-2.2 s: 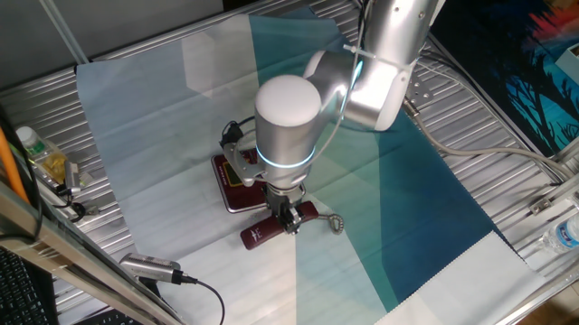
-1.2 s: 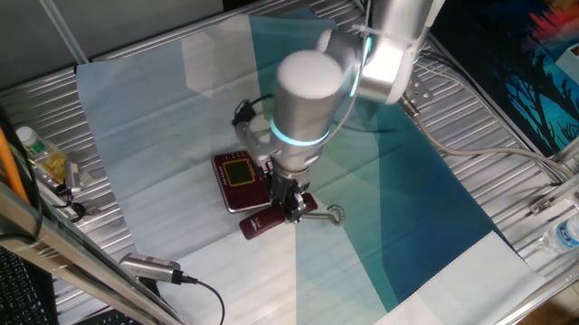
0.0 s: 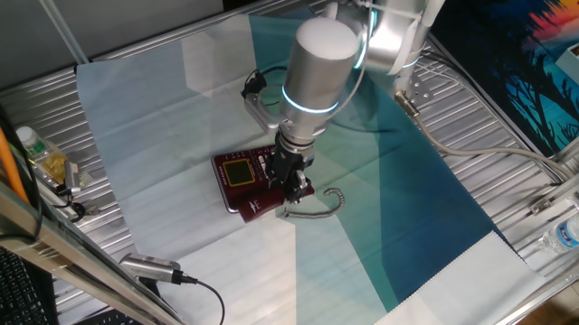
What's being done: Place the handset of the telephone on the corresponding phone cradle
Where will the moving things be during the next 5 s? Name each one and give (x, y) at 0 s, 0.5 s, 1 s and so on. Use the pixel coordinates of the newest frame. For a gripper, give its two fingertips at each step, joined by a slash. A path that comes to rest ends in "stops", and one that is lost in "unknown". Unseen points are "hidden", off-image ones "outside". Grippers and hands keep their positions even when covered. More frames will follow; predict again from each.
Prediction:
dark red telephone handset: (276, 200) (276, 200) (276, 198) (275, 196) (272, 193) (269, 190) stops
gripper: (286, 204)/(275, 191) (285, 204)/(274, 191) (284, 204)/(276, 190) (282, 199)/(274, 185) (282, 194)/(274, 181) (279, 194)/(271, 181) stops

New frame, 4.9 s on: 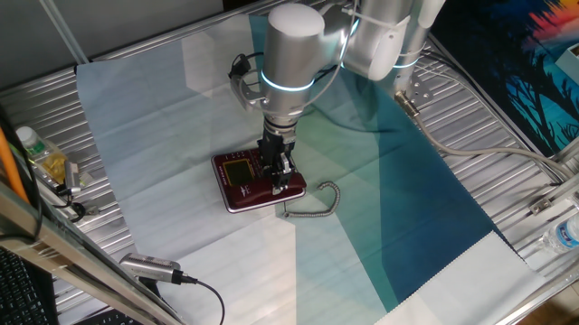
gripper: (276, 193)/(267, 181) (276, 192)/(268, 180) (276, 190)/(267, 179) (276, 191)/(267, 179) (277, 194)/(266, 179) (280, 192)/(265, 173) (281, 190)/(264, 170) (279, 185)/(261, 165) (270, 184)/(252, 165) (258, 189)/(238, 170) (249, 213)/(230, 195)

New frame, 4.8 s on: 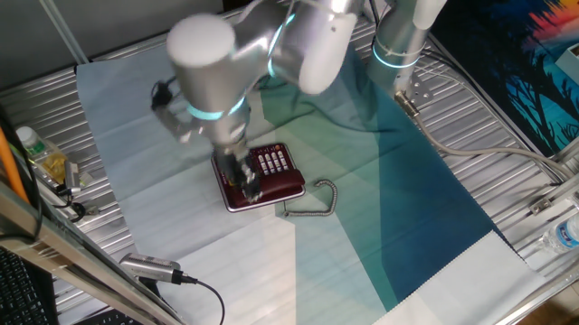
gripper: (252, 203)/(231, 183) (251, 226)/(233, 210) (261, 248)/(242, 233) (262, 261)/(254, 254) (258, 258)/(258, 258) stops

